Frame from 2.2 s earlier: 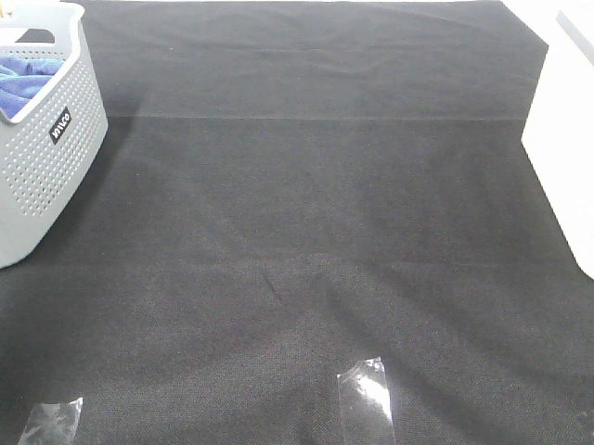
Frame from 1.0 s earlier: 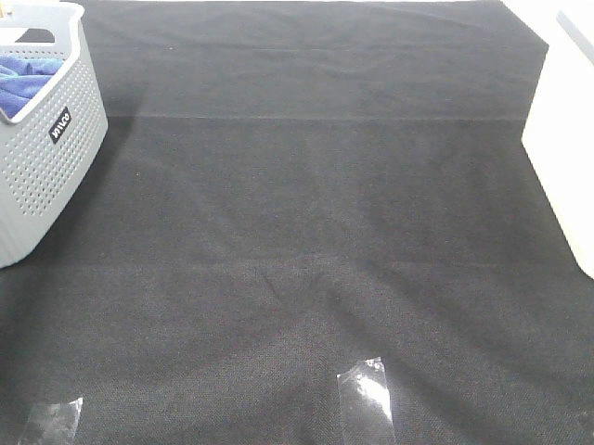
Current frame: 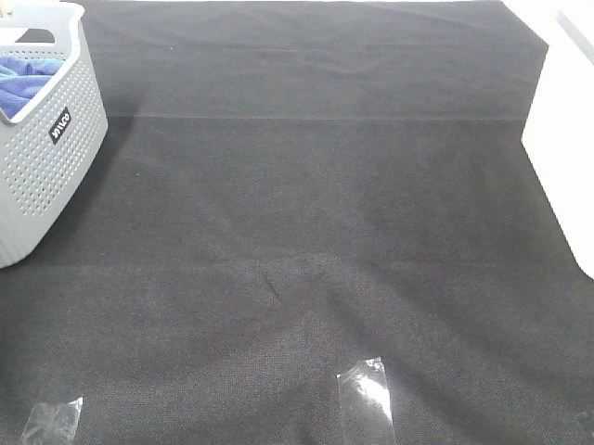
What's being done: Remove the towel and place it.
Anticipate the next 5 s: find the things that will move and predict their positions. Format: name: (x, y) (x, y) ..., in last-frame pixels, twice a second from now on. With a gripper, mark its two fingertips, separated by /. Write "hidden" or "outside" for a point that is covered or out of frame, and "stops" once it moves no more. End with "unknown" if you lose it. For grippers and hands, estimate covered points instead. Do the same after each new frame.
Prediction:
blue towel: (19, 82) (19, 82) (19, 82) (19, 82) (19, 80) (22, 55) (74, 55) (129, 64) (168, 81) (165, 81) (170, 84)
right gripper: outside outside outside outside outside outside outside (397, 108)/(427, 59) (293, 116)/(312, 78) (236, 147)/(260, 104) (253, 145)/(260, 128)

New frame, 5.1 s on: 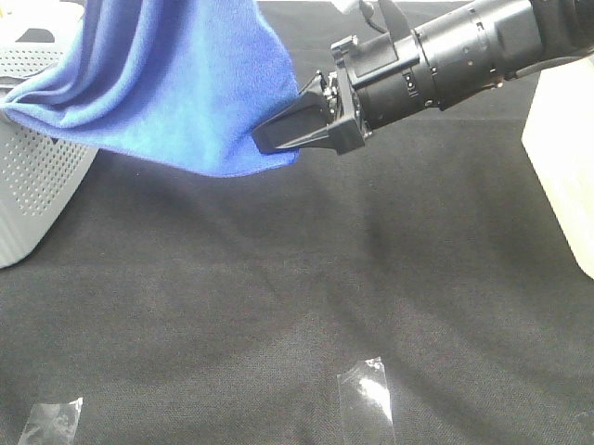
blue towel: (173, 85) (176, 80) (176, 60) (246, 75) (294, 88) (286, 77) (290, 71) stops
right gripper: (257, 141)/(260, 134) (281, 108)/(282, 101) outside outside outside outside outside outside outside outside outside

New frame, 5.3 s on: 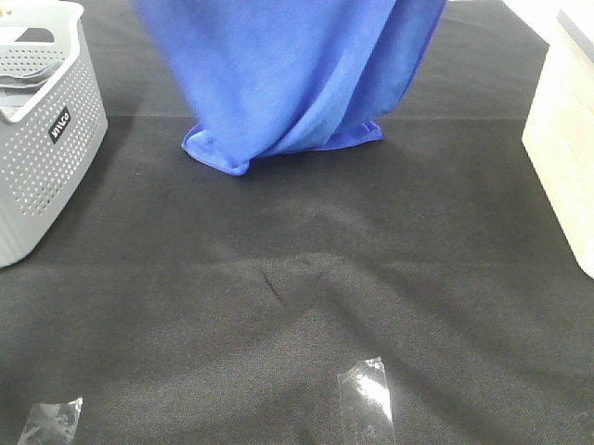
blue towel: (286, 70) (266, 81) (276, 111) (288, 150) (293, 275) (297, 311) stops
right gripper: outside outside outside (580, 89)/(587, 94) (561, 300)/(571, 304) (544, 430)/(553, 434) outside outside outside outside outside

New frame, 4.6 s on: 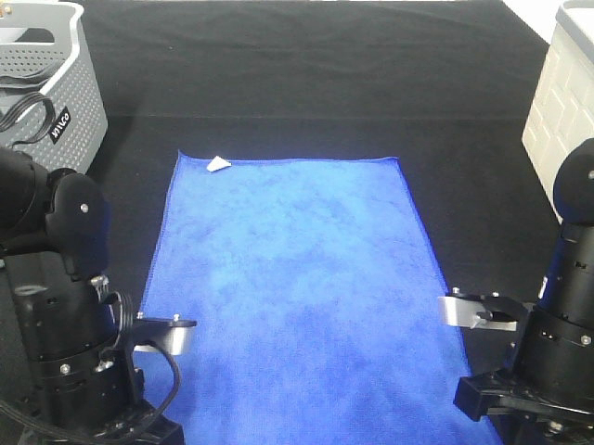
left gripper: outside outside outside outside (109, 332)/(176, 367) (105, 329)/(170, 365) (98, 321)/(161, 355) (72, 232)/(136, 252) (51, 153)/(116, 159) (80, 134)/(143, 138) (125, 138)/(180, 136)
right gripper: outside outside (459, 397)/(546, 384) (455, 376)/(543, 366) (451, 357)/(540, 349) (446, 346)/(536, 340) (435, 316)/(523, 315) (449, 211)/(527, 219) (457, 116)/(525, 132) (428, 98)/(491, 116) (409, 104)/(467, 119)

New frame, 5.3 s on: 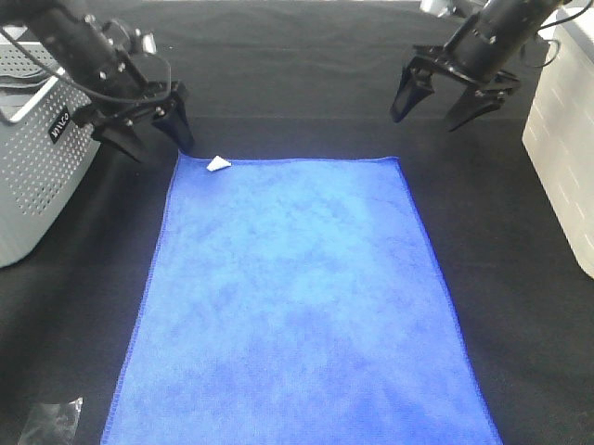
blue towel: (296, 311) (296, 311) (296, 311) (296, 311) (296, 311) (296, 311) (296, 306) (297, 287) (298, 272) (297, 278) (296, 282)
left gripper: (139, 160)/(188, 152) (151, 175)/(195, 166) (154, 176)/(197, 167) (168, 175)/(212, 169) (188, 175)/(233, 174) (194, 176)/(225, 176) (204, 165)/(210, 167) (203, 117)/(210, 118) (203, 78)/(209, 78) (206, 92)/(213, 92) (208, 102)/(215, 102)
right gripper: (395, 121)/(449, 130) (385, 152)/(435, 159) (382, 165)/(429, 171) (371, 167)/(416, 170) (351, 169)/(395, 168) (354, 171)/(384, 168) (372, 160)/(379, 158) (373, 114)/(380, 112) (374, 76)/(380, 74) (370, 92)/(376, 90) (367, 103)/(373, 102)

